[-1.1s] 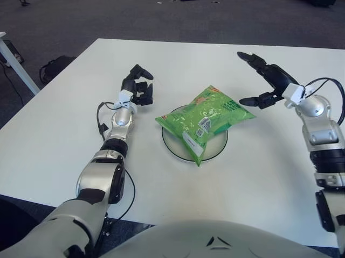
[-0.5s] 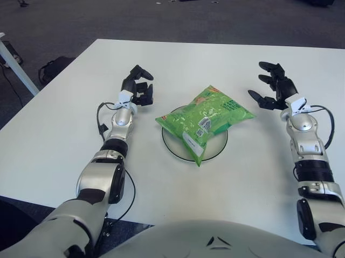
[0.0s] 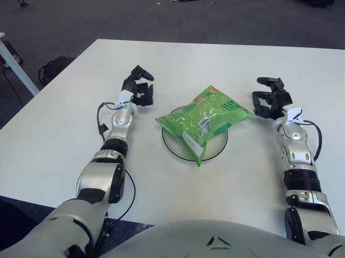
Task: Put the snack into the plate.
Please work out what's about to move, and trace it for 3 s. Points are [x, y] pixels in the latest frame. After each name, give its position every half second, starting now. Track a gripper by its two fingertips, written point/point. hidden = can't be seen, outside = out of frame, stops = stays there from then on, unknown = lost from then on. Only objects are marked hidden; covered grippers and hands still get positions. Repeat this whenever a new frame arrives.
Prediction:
left gripper: [151, 84]/[153, 80] [151, 86]/[153, 81] [151, 87]/[154, 83] [151, 87]/[154, 85] [151, 88]/[154, 85] [152, 88]/[155, 86] [154, 88]/[156, 86]
right gripper: [254, 94]/[257, 80] [257, 94]/[259, 85] [260, 94]/[262, 90] [261, 94]/[263, 92] stops

